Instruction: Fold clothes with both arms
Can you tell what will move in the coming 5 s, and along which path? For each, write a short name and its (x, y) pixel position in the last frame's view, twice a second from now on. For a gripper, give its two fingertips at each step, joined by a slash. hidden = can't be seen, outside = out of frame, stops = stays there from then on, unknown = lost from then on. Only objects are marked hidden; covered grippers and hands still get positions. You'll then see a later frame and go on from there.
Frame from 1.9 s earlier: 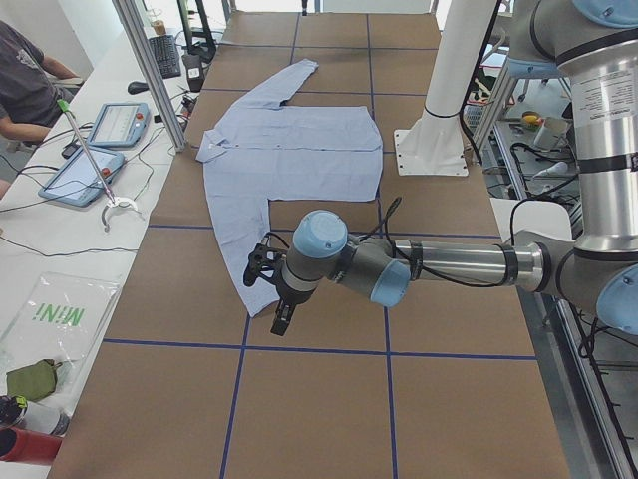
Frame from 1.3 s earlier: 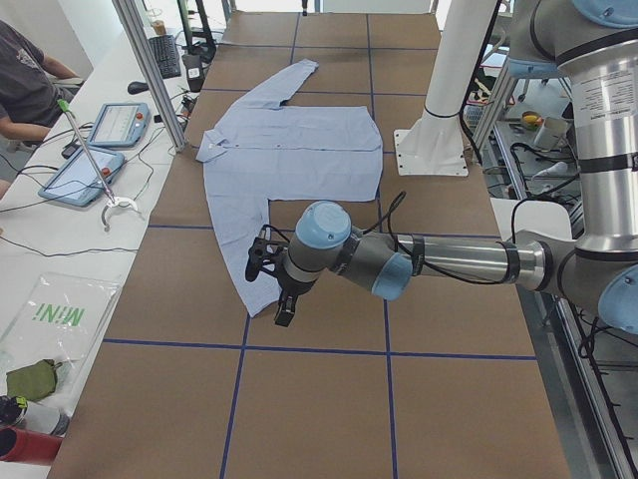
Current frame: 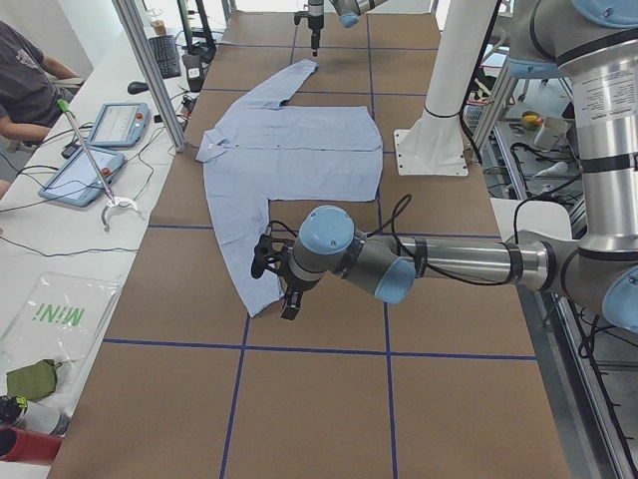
robot's right gripper: (316, 57)/(318, 49) (315, 62)/(319, 55) (313, 64)/(319, 58) (314, 66)/(318, 62) (315, 66)/(317, 64) (310, 59)/(310, 59) (292, 69)/(292, 69) (275, 98)/(275, 98) (263, 132)/(263, 132) (265, 142)/(265, 142) (258, 148)/(265, 146)

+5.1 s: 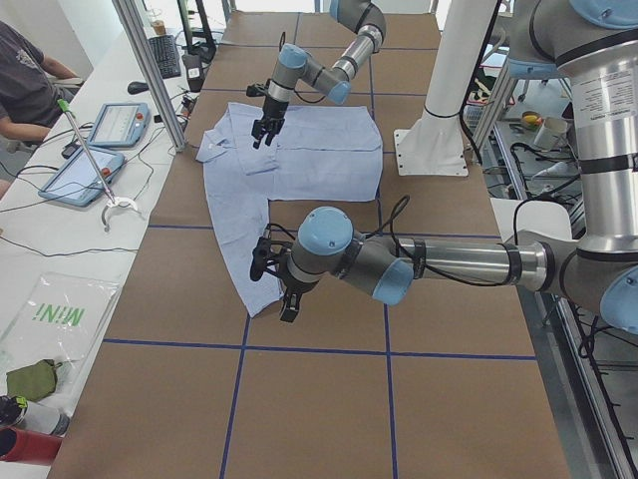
light blue long-sleeved shirt: (278, 172) (278, 172) (278, 172) (278, 172) (278, 172) (278, 172) (278, 172) (279, 170) (281, 166) (284, 160) (287, 154)
robot's left gripper: (283, 314)/(291, 279) (261, 333)/(268, 298) (254, 321)/(258, 290) (263, 305)/(261, 279) (266, 304)/(264, 288) (269, 307)/(267, 292) (268, 305)/(267, 295) (267, 291)/(267, 290) (245, 234)/(245, 234) (237, 162)/(237, 162) (256, 109)/(256, 109)
robot's right gripper: (257, 148)/(266, 146) (250, 126)/(266, 123) (256, 88)/(269, 86) (258, 82)/(271, 79) (258, 81)/(271, 78) (258, 81)/(271, 78) (258, 81)/(271, 78) (256, 78)/(270, 76) (254, 67)/(268, 65) (259, 55)/(271, 52) (268, 50)/(279, 47)

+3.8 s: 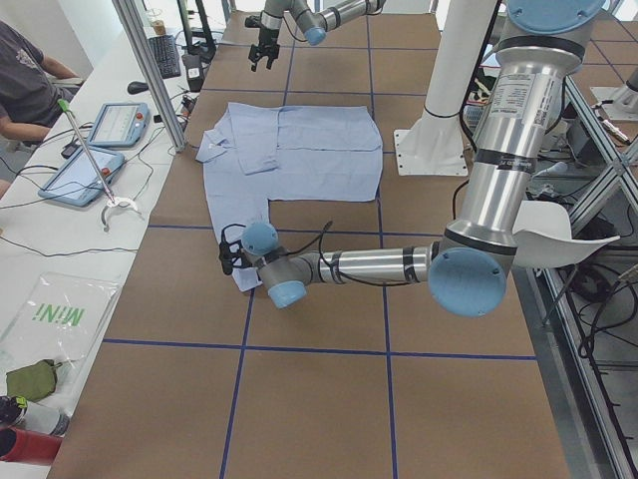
light blue long-sleeved shirt: (279, 169) (283, 163) (286, 157) (288, 153) stops
robot's left gripper: (259, 263)/(259, 263) (234, 192)/(234, 192) (249, 126)/(249, 126) (262, 95)/(262, 95) (275, 92)/(275, 91) (282, 95)/(275, 79) (297, 109)/(290, 87) (303, 140)/(301, 116) (300, 158)/(300, 135) stops
robot's right gripper: (254, 72)/(268, 70) (255, 60)/(268, 57) (266, 51)/(277, 48) (269, 50)/(279, 47) (268, 49)/(279, 46) (270, 51)/(280, 48) (299, 71)/(309, 69) (340, 88)/(350, 84) (358, 101)/(368, 95) (362, 106)/(372, 100) (363, 110)/(372, 104)

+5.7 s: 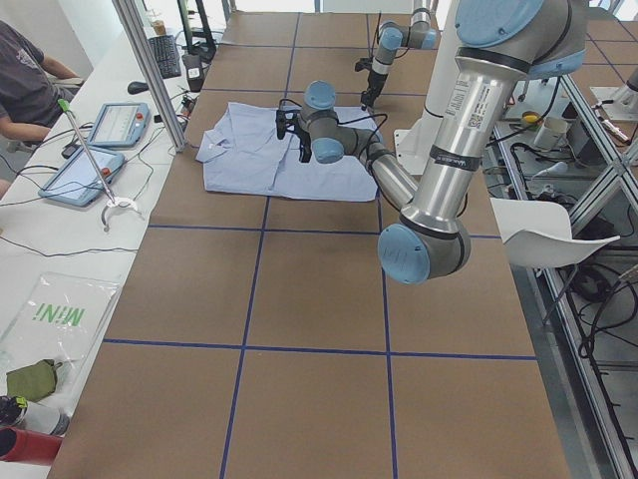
robot's left gripper: (301, 160)/(300, 136) (301, 160)/(300, 136) (304, 159)/(301, 135) (328, 166)/(323, 143) (360, 191)/(353, 172) (372, 200)/(365, 185) (373, 201)/(367, 187) (373, 202)/(367, 189) (373, 203)/(367, 191) (372, 204)/(367, 194) (369, 196)/(369, 196)

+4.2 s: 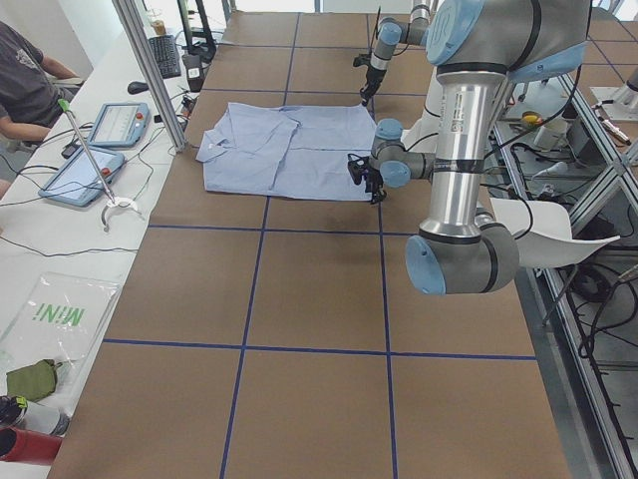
light blue long-sleeved shirt: (290, 152) (290, 150) (291, 148) (290, 147) (283, 146) (275, 146) (268, 146) (263, 147) (261, 148) stops
robot's left gripper: (372, 204)/(367, 193) (371, 202)/(368, 195) (370, 192)/(369, 192) (374, 180)/(374, 179) (368, 162)/(368, 161) (331, 148)/(331, 147) (306, 147)/(306, 146) (274, 152)/(274, 152) (249, 167)/(249, 167) (231, 176)/(231, 175) (223, 180)/(222, 180)
robot's right gripper: (364, 105)/(364, 105) (364, 105)/(364, 105) (365, 105)/(365, 105) (370, 96)/(370, 96) (362, 85)/(362, 85) (338, 73)/(338, 73) (319, 59)/(319, 59) (297, 63)/(297, 63) (268, 72)/(268, 72) (254, 85)/(254, 85) (249, 92)/(249, 92)

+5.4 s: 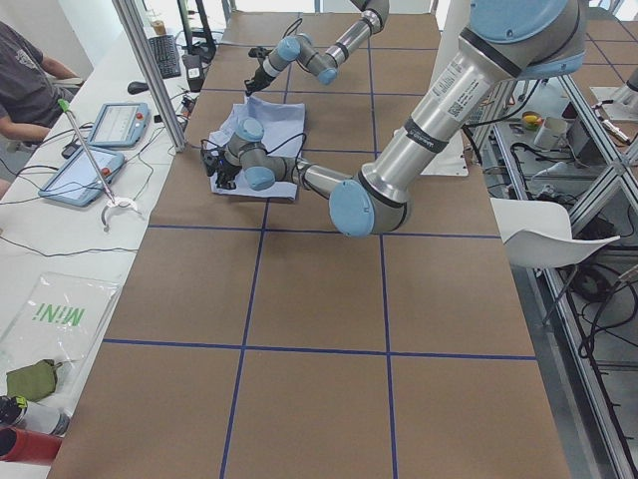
light blue long-sleeved shirt: (258, 150) (258, 150) (258, 150) (258, 150) (258, 150) (258, 150) (259, 150) (273, 148) (312, 141) (350, 134) (350, 135)
robot's left gripper: (219, 186)/(219, 185) (214, 193)/(211, 180) (217, 190)/(214, 175) (222, 186)/(219, 171) (222, 186)/(219, 171) (222, 186)/(219, 170) (222, 185)/(219, 169) (227, 181)/(223, 165) (249, 174)/(244, 158) (293, 171)/(286, 155) (329, 179)/(320, 164)
robot's right gripper: (248, 95)/(248, 95) (241, 95)/(246, 94) (234, 82)/(250, 82) (275, 89)/(289, 90) (288, 102)/(303, 103) (291, 107)/(306, 107) (296, 109)/(301, 109) (317, 104)/(317, 104) (380, 100)/(380, 100) (400, 97)/(404, 93) (345, 83)/(361, 78)

